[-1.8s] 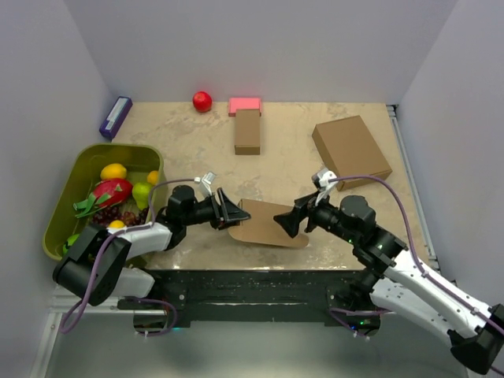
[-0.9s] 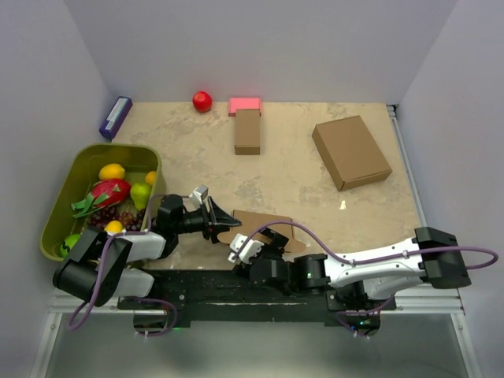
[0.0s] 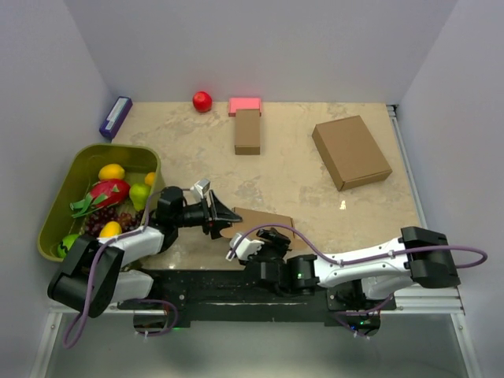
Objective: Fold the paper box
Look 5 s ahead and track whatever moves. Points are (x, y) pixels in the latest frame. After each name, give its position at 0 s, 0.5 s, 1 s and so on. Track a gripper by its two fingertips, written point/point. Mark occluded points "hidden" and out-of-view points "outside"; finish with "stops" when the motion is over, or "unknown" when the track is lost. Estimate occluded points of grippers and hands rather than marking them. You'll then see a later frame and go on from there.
brown paper box: (262, 229) (273, 210) (278, 200) (273, 209) (262, 210) (256, 210) (254, 210) (254, 211) stops
robot's left gripper: (237, 229)/(241, 218) (245, 185)/(253, 182) (225, 165)/(241, 168) (206, 159)/(226, 169) (222, 174)/(236, 189) (221, 178)/(235, 193) (217, 183)/(232, 197) (216, 185)/(231, 198) stops
robot's right gripper: (260, 244)/(270, 228) (272, 233)/(286, 221) (283, 223)/(298, 212) (272, 223)/(284, 212) (260, 221)/(268, 211) (254, 219)/(265, 202) (262, 212)/(278, 191) (255, 227)/(270, 204) (256, 229)/(268, 210) (258, 226)/(266, 214) (257, 228)/(264, 215)

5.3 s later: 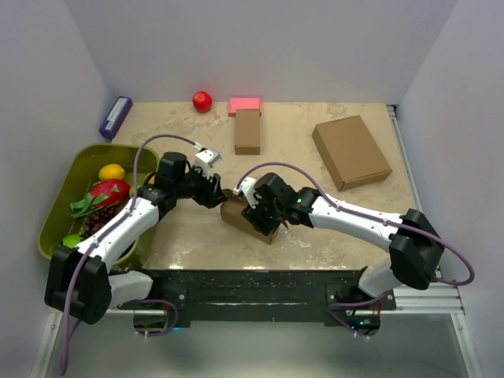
robot's left gripper: (218, 190)/(227, 197) (227, 196)/(229, 197) (227, 196)/(228, 197) (227, 197)/(227, 197) (229, 196)/(229, 196) stops
robot's right gripper: (257, 228)/(264, 215) (257, 228)/(265, 216) (258, 229)/(265, 216) (258, 229)/(266, 216) (258, 229)/(266, 216) (259, 228)/(267, 216) (262, 223)/(270, 210) (261, 223)/(273, 206) (266, 216)/(288, 200) (277, 227)/(299, 215) (287, 223)/(290, 222)

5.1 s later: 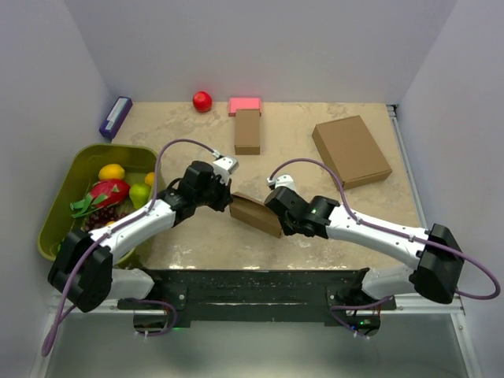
robot's right gripper: (288, 223)/(289, 223) (291, 218)/(291, 218) (291, 216)/(291, 216) (291, 216)/(291, 216) (289, 216)/(290, 216) (288, 219)/(288, 218) (288, 213)/(288, 212) (289, 212)/(289, 212) (290, 210)/(290, 210) (293, 208)/(293, 208) (293, 208)/(293, 208)

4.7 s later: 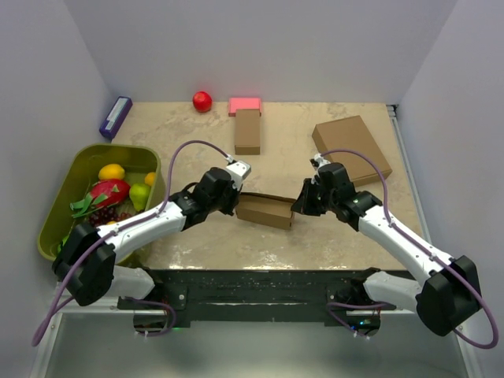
robot's left gripper: (236, 201)/(237, 202) (237, 201)/(238, 202) (237, 201)/(238, 202) (239, 202)/(240, 203) (240, 203)/(241, 203) (239, 203)/(240, 204) (231, 204)/(239, 209) (231, 204)/(238, 209) (232, 201)/(241, 207) (230, 193)/(245, 203) (231, 182)/(247, 188)
robot's right gripper: (293, 208)/(293, 208) (293, 207)/(293, 207) (293, 207)/(293, 207) (299, 211)/(299, 211) (298, 212)/(298, 212) (296, 217)/(301, 217) (292, 212)/(311, 211) (284, 203)/(303, 204) (281, 200)/(300, 203) (286, 198)/(306, 202) (292, 200)/(311, 205)

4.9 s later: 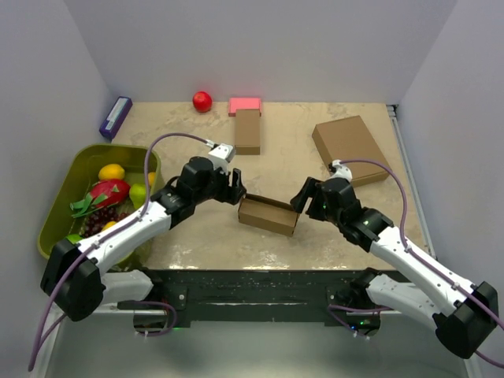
robot's left gripper: (229, 183)/(245, 190) (235, 178)/(251, 182) (235, 186)/(247, 189) (233, 194)/(244, 196) (235, 198)/(244, 200) (234, 200)/(245, 202) (233, 201)/(247, 204) (235, 205)/(245, 207) (239, 205)/(244, 207) stops
robot's right gripper: (292, 201)/(311, 206) (292, 202)/(311, 207) (293, 204)/(308, 209) (292, 210)/(305, 214) (292, 216)/(304, 220) (291, 216)/(303, 221) (288, 217)/(303, 222) (292, 219)/(302, 222) (295, 221)/(299, 222) (298, 223)/(298, 223) (294, 217)/(299, 218)

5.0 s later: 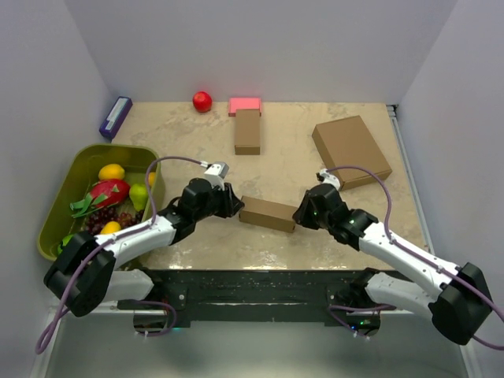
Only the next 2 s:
brown paper box: (269, 214) (269, 214) (268, 216) (267, 223) (266, 228)
robot's left gripper: (238, 202)/(243, 203) (237, 200)/(243, 202) (236, 205)/(241, 207) (220, 219)/(236, 224) (204, 187)/(225, 191)
robot's right gripper: (294, 216)/(299, 217) (294, 215)/(302, 216) (291, 220)/(297, 221) (287, 231)/(305, 231) (280, 211)/(303, 210)

